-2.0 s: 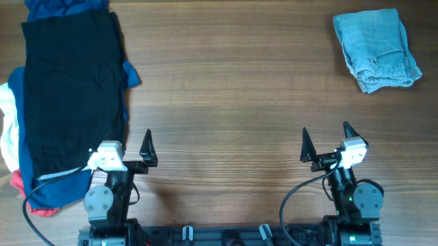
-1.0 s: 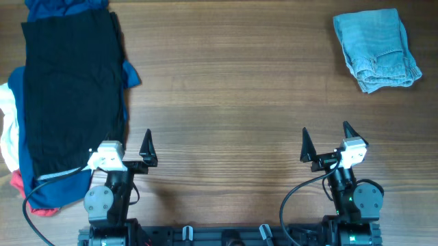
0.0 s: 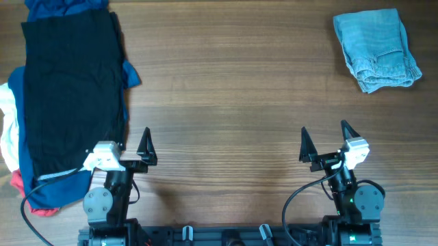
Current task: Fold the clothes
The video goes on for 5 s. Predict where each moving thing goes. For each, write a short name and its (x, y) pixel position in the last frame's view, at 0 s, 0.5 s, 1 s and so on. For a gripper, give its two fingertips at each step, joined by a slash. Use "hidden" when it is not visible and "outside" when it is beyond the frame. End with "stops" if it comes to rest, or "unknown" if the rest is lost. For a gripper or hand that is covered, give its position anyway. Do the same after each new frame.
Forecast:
black shorts: (74, 93) (74, 93) (74, 93) (74, 93) (74, 91) (74, 86) (73, 81) (149, 70) (179, 70) (190, 66) (190, 66)
robot's left gripper: (111, 129)/(146, 128) (108, 124)/(143, 119) (106, 95)/(142, 88) (99, 113)/(132, 103) (101, 125)/(118, 121) (114, 133)/(116, 132) (103, 102)/(103, 102) (197, 64)/(197, 64) (249, 65)/(249, 65) (219, 91)/(246, 106) (247, 120)/(263, 141)
robot's right gripper: (305, 128)/(341, 121) (308, 104)/(344, 97) (291, 69)/(320, 67) (287, 69)/(314, 71) (282, 72)/(307, 76) (282, 71)/(307, 75) (282, 71)/(307, 74) (294, 70)/(318, 74) (337, 69)/(368, 75) (330, 68)/(358, 77) (329, 69)/(357, 78)

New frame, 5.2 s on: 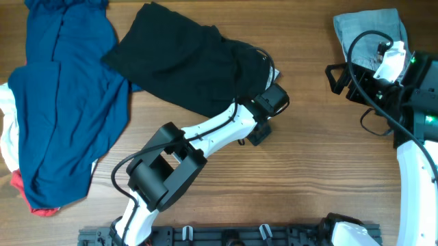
black shorts: (190, 66) (189, 65) (186, 66) (183, 67) (183, 66) (191, 68) (210, 72) (229, 77) (239, 58) (241, 18) (239, 52)
robot's left gripper: (243, 115)/(258, 134) (236, 111)/(237, 111) (222, 25)/(222, 25) (213, 12)/(213, 12) (211, 8)/(211, 8) outside outside (120, 5)/(121, 5) outside outside (152, 53)/(152, 53)
robot's right gripper: (329, 69)/(357, 78) (327, 71)/(355, 80) (316, 72)/(341, 80) (245, 104)/(265, 96) (218, 111)/(239, 100) (216, 107)/(234, 101) (250, 85)/(250, 85) (334, 40)/(334, 40) outside outside (305, 47)/(305, 47)

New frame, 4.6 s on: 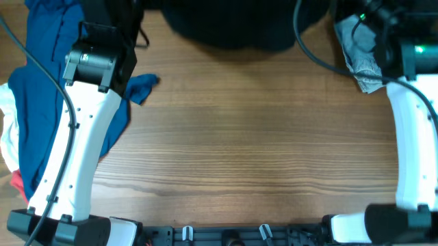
black shorts: (241, 10) (238, 63) (250, 79) (257, 89) (257, 89) (255, 91) (244, 104) (241, 110) (240, 111) (241, 109) (244, 103)
robot's left gripper: outside (149, 65)/(151, 65) (136, 87)/(140, 87) (196, 130)/(213, 133) (219, 150)/(242, 155) (226, 157)/(232, 158) (188, 162)/(188, 162) (148, 169)/(175, 170) (169, 125)/(196, 123) (169, 122)/(198, 120) (169, 120)/(200, 118)
robot's right gripper: outside (307, 58)/(308, 58) (312, 94)/(328, 95) (310, 82)/(335, 82) (310, 73)/(336, 74) (311, 74)/(336, 75) (310, 75)/(337, 76) (310, 74)/(337, 75) (311, 56)/(332, 60) (305, 71)/(307, 72) (292, 36)/(308, 39)

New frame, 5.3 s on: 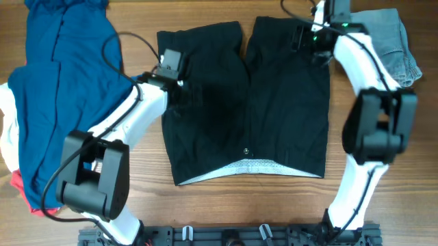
black shorts: (246, 100) (246, 100) (246, 100) (246, 100) (246, 100) (246, 100) (246, 100) (246, 100) (246, 100) (253, 103) (266, 108)
robot's left gripper: (166, 97)/(197, 96) (171, 54)/(184, 52) (171, 55)/(182, 54) (133, 50)/(144, 47) (131, 58)/(158, 51) (151, 86)/(177, 82) (118, 83)/(153, 78) (123, 87)/(157, 80) (123, 80)/(157, 73) (123, 74)/(157, 67) (132, 74)/(163, 67)
robot's right gripper: (291, 40)/(315, 44) (282, 40)/(307, 43) (281, 43)/(306, 46) (281, 44)/(306, 47) (273, 62)/(300, 66) (254, 89)/(284, 88) (239, 107)/(271, 104) (216, 114)/(244, 108) (220, 131)/(246, 127) (230, 136)/(256, 136) (265, 131)/(291, 140)

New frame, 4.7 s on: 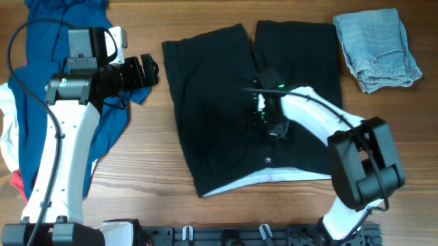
black shorts: (259, 105) (270, 110) (272, 111) (271, 111) (260, 115) (235, 117) (235, 117) (236, 116) (238, 113) (244, 105) (246, 100)
robot's left gripper: (123, 74)/(157, 67) (146, 68)/(173, 63) (173, 67)/(200, 68) (186, 65)/(189, 65) (145, 72)/(145, 72) (94, 103)/(115, 95) (98, 85)/(126, 73) (120, 71)/(150, 64) (145, 63)/(174, 60) (146, 58)/(175, 55) (151, 67)/(179, 64)
robot's right gripper: (244, 134)/(271, 139) (270, 118)/(300, 126) (275, 107)/(307, 112) (276, 107)/(307, 112) (276, 110)/(307, 115) (280, 117)/(312, 123) (306, 115)/(338, 120) (316, 121)/(317, 121) (328, 98)/(332, 100) (329, 74)/(333, 76) (324, 55)/(331, 58)

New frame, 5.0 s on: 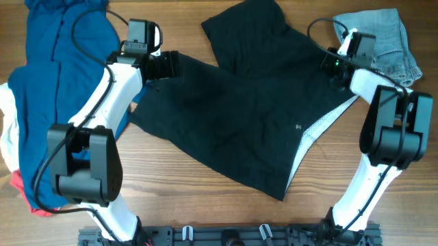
black shorts: (246, 100) (246, 100) (246, 100) (246, 100) (251, 102) (260, 107) (268, 113) (268, 113) (268, 113) (244, 103) (227, 97)
robot's left gripper: (151, 67)/(179, 64) (156, 73)/(185, 78) (137, 93)/(172, 93) (135, 90)/(168, 87) (140, 93)/(172, 91) (140, 93)/(172, 91) (157, 74)/(187, 76) (205, 88)/(213, 91) (219, 52)/(220, 53) (197, 56)/(197, 56) (157, 61)/(164, 59)
robot's right gripper: (324, 55)/(331, 58) (316, 55)/(345, 65) (286, 107)/(323, 118) (280, 151)/(280, 151) (276, 156)/(277, 157) (315, 152)/(317, 155) (326, 115)/(343, 128) (331, 120)/(333, 122) (332, 120)/(335, 122) (334, 118)/(336, 120) (322, 111)/(337, 119)

